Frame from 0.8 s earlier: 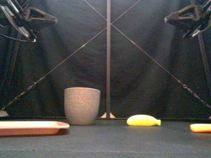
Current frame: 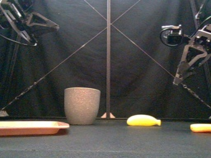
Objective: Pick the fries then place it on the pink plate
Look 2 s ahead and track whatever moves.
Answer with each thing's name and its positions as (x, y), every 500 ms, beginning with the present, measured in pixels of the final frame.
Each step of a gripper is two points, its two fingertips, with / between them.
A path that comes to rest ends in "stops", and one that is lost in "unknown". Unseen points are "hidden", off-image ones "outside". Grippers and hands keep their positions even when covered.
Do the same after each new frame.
left gripper: (59, 27)/(58, 29) (61, 24)/(60, 26) (61, 25)/(60, 27) (60, 30)/(59, 32) (59, 33)/(58, 35)
right gripper: (175, 84)/(177, 83) outside outside (210, 119)/(205, 115) (210, 126)/(205, 121)

